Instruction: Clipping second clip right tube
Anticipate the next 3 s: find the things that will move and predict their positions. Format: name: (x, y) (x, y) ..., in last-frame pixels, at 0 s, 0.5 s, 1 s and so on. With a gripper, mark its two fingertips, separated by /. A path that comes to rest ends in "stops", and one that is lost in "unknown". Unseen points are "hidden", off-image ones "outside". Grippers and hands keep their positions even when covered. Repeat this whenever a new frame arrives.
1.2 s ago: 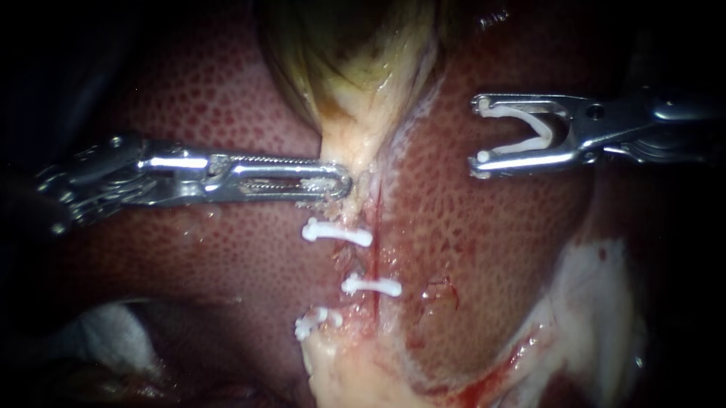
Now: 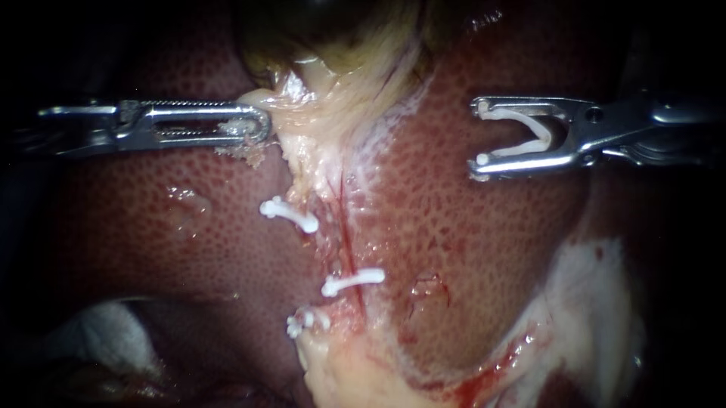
white surgical clip: (516, 134) (459, 187) (392, 254) (357, 280) (348, 281) stops
right gripper: (473, 107)/(471, 170) (422, 161)/(417, 220) (364, 230)/(358, 282) (332, 258)/(327, 307) (321, 269)/(317, 302) (316, 279)/(314, 293) (318, 278)/(315, 291)

